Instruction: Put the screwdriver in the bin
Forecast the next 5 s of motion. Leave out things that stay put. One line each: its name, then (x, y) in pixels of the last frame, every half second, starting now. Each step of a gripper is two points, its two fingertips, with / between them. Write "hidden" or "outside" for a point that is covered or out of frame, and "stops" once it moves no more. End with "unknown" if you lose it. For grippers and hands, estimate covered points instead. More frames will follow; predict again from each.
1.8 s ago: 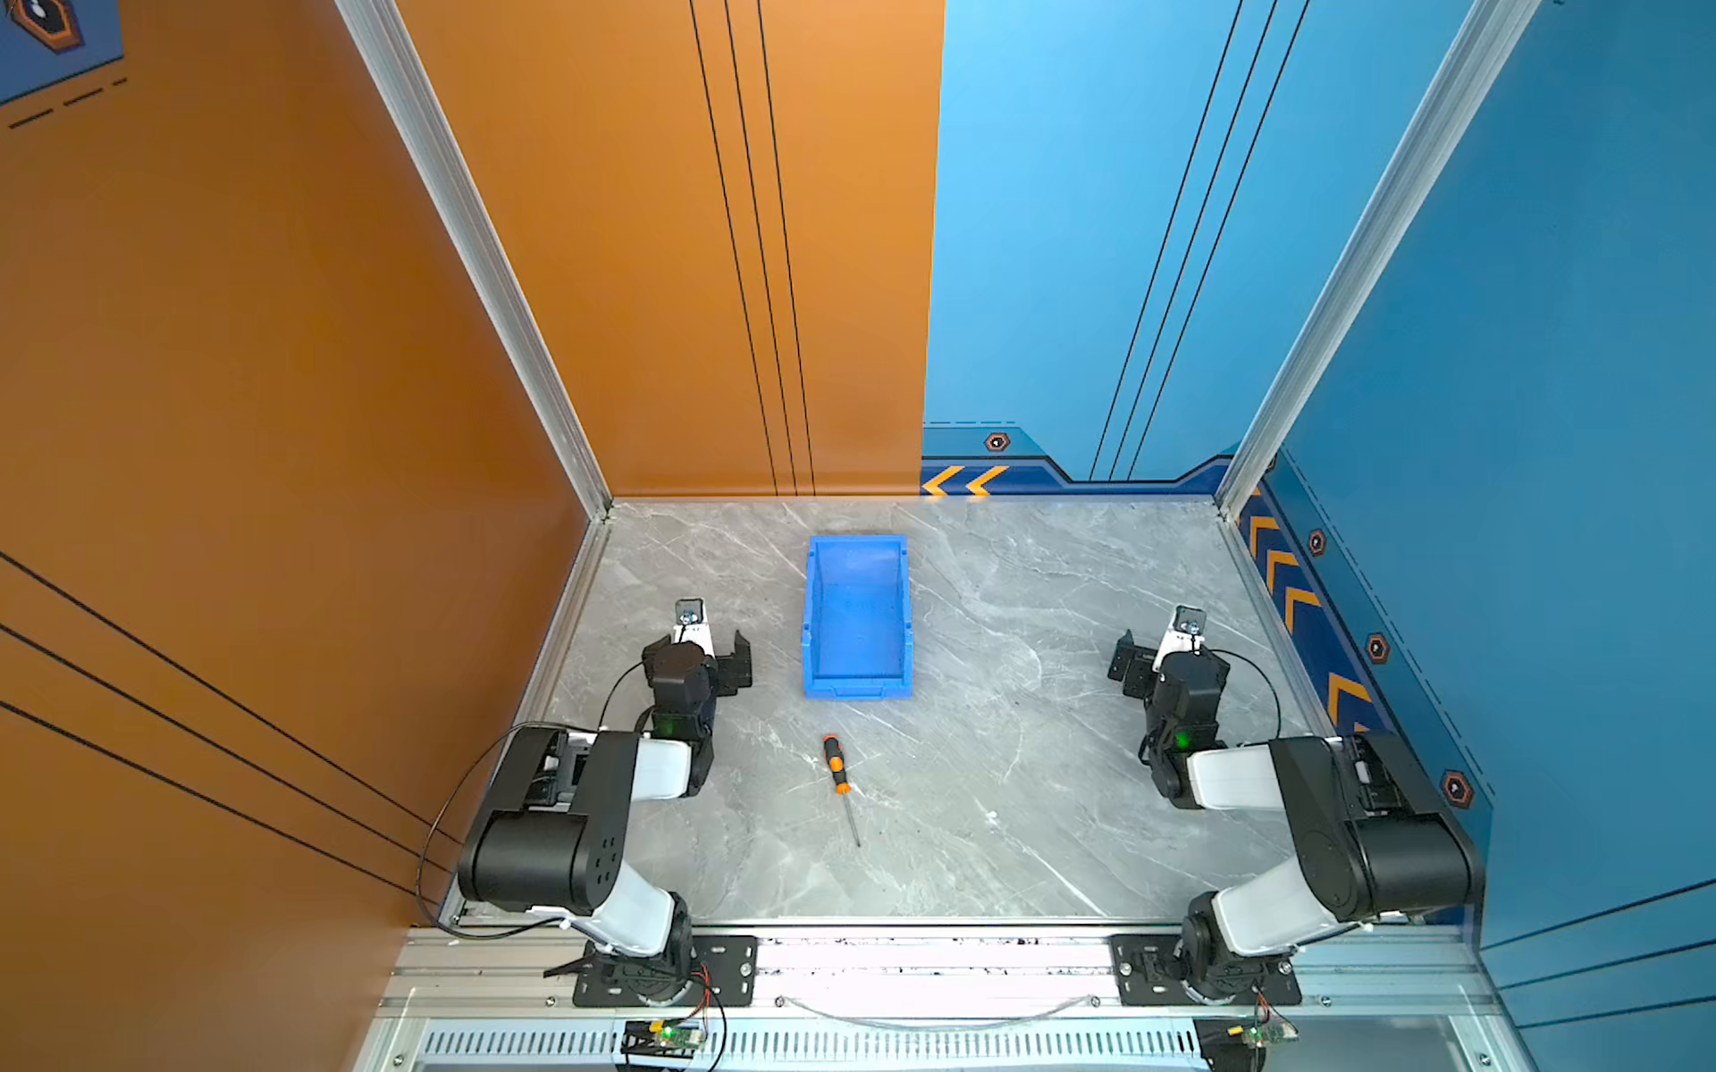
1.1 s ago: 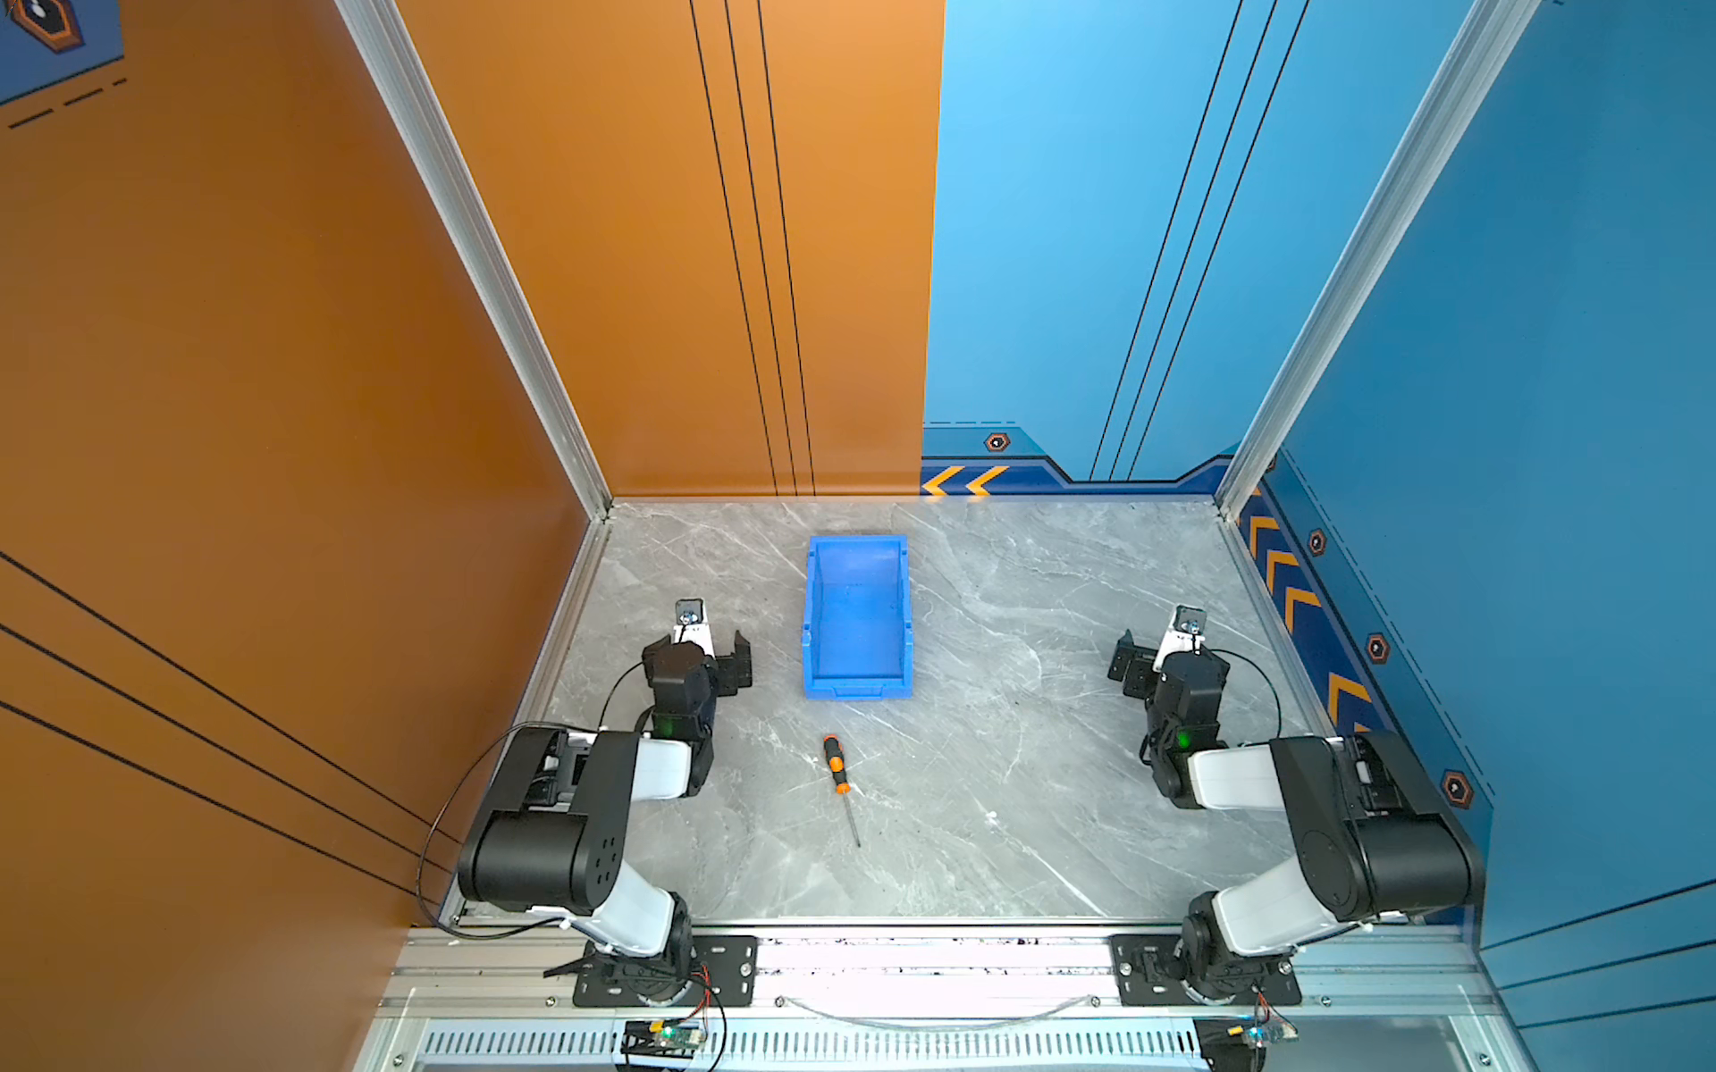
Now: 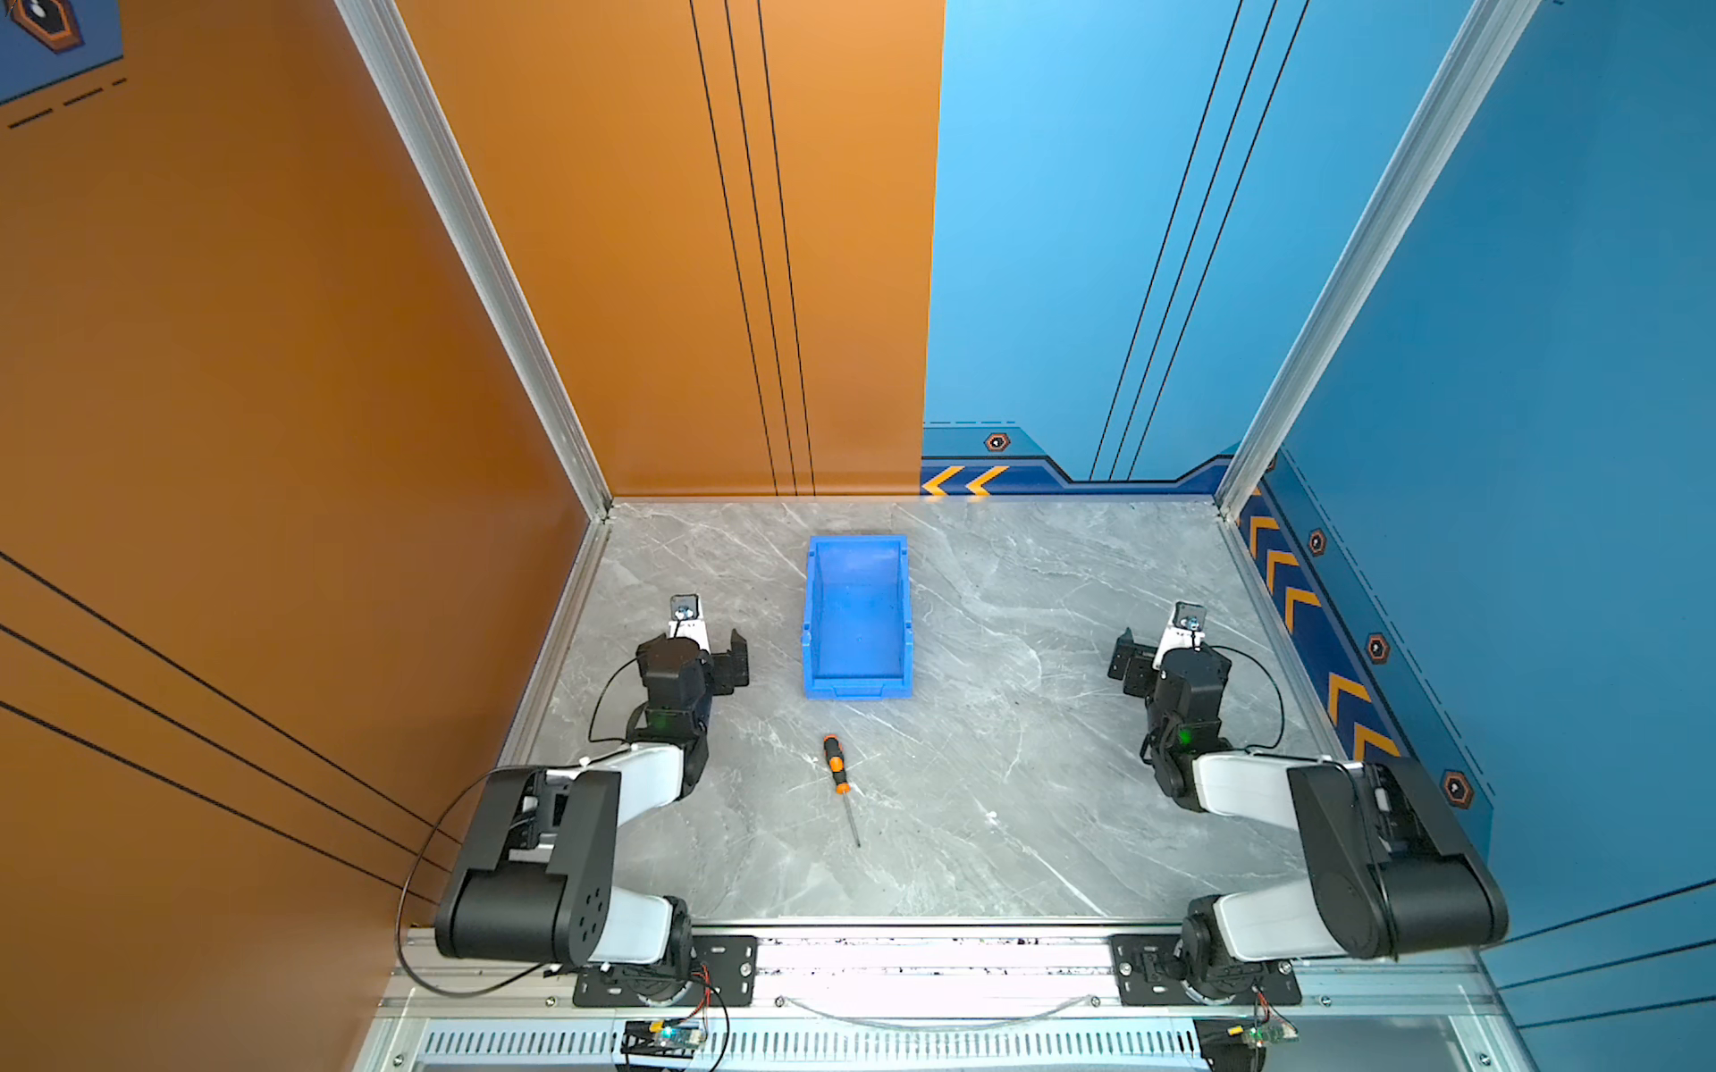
orange and black screwdriver: (842, 788) (842, 788) (842, 788) (842, 788) (842, 788) (840, 786) (852, 746) (859, 671) (861, 626) stops
robot's left gripper: (668, 638)/(733, 634) (661, 614)/(731, 603) (733, 696)/(804, 689) (780, 766)/(847, 754) (807, 780)/(854, 772) (827, 772)/(842, 769) (837, 753)/(853, 751) (850, 617)/(865, 616) (855, 605)/(870, 604) (861, 611)/(874, 611) (862, 625)/(875, 626)
robot's right gripper: (1129, 632)/(1199, 646) (1136, 599)/(1210, 622) (1068, 670)/(1142, 674) (1036, 710)/(1106, 701) (1024, 728)/(1090, 711) (1029, 729)/(1095, 711) (1036, 714)/(1104, 698) (1029, 665)/(1098, 652) (986, 669)/(1046, 644) (943, 720)/(988, 667) (930, 719)/(974, 666)

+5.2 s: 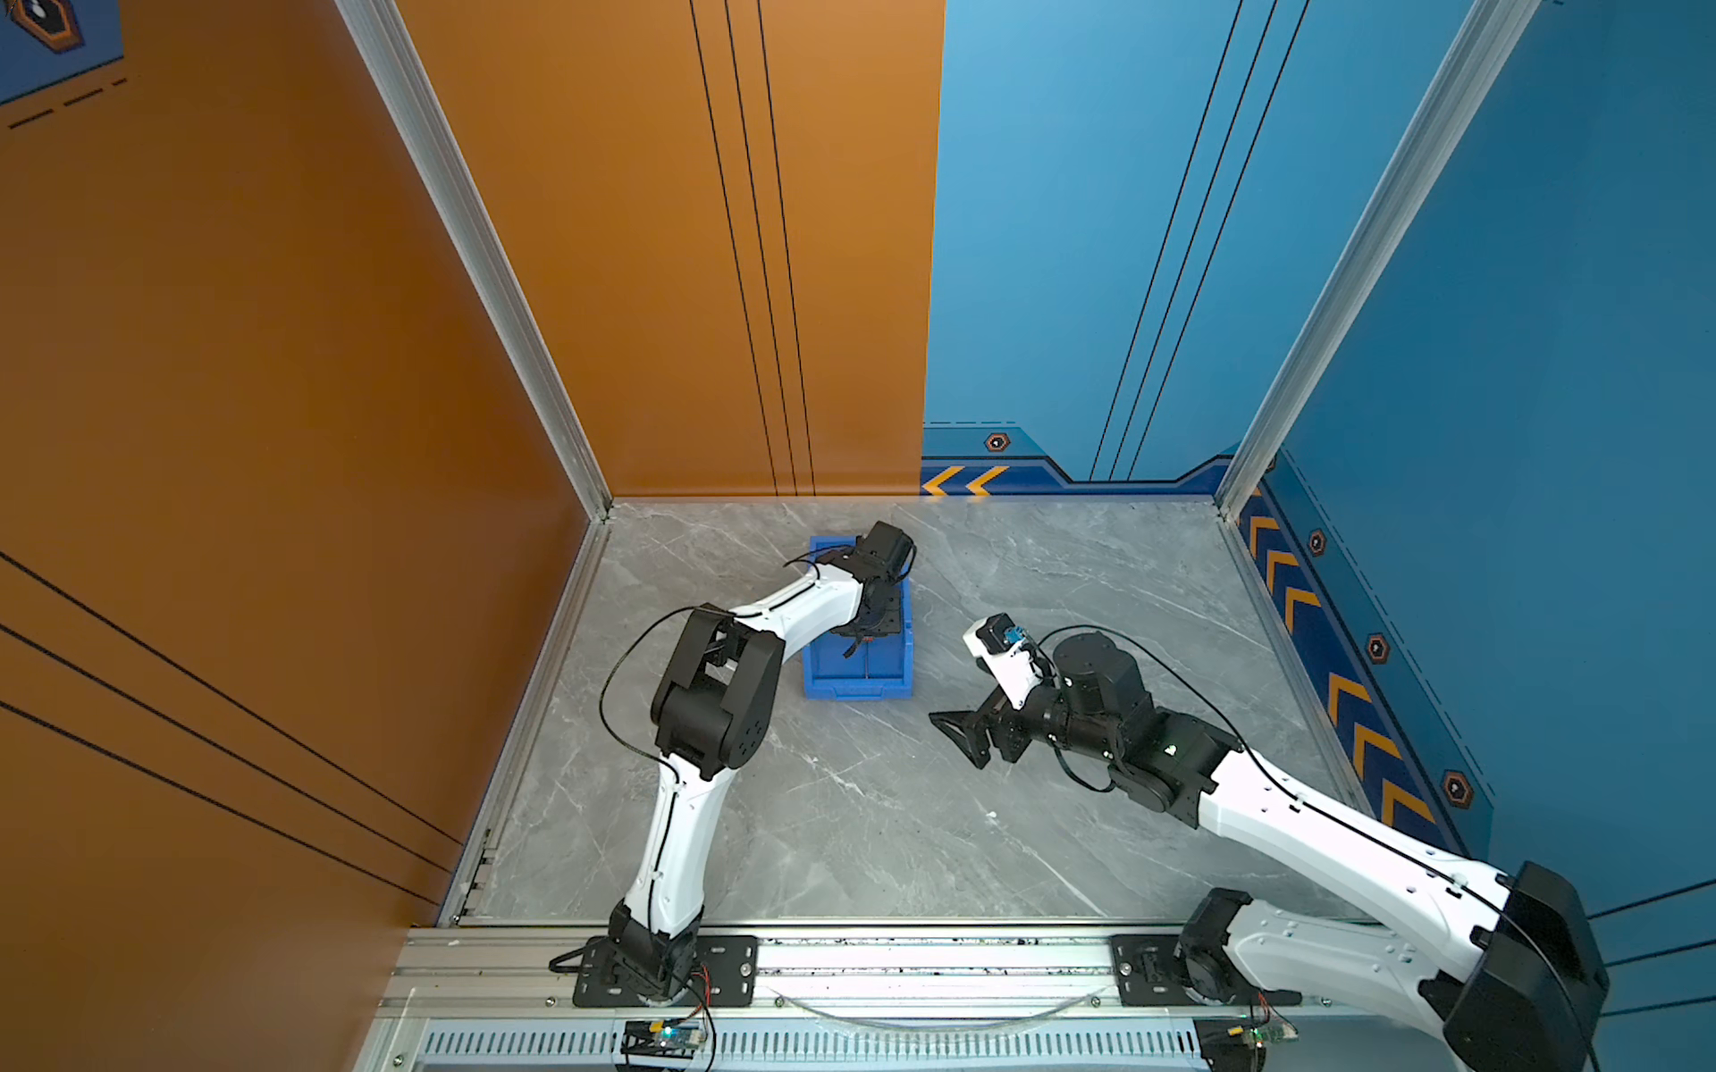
robot's left gripper: (865, 623)/(876, 623) (858, 621)/(882, 621) (851, 586)/(891, 586) (778, 639)/(849, 641) (674, 689)/(746, 677) (656, 691)/(728, 682) (649, 688)/(720, 683) (656, 684)/(725, 680) (654, 668)/(723, 662) (658, 660)/(725, 654) (664, 654)/(728, 648)
robot's right gripper: (932, 717)/(977, 666) (942, 709)/(990, 660) (969, 706)/(1023, 659) (1021, 693)/(1089, 659) (1080, 676)/(1161, 671) (1134, 701)/(1217, 709) (1148, 705)/(1228, 717) (1150, 696)/(1229, 709) (1136, 690)/(1211, 701) (1127, 667)/(1198, 675) (1117, 652)/(1186, 660)

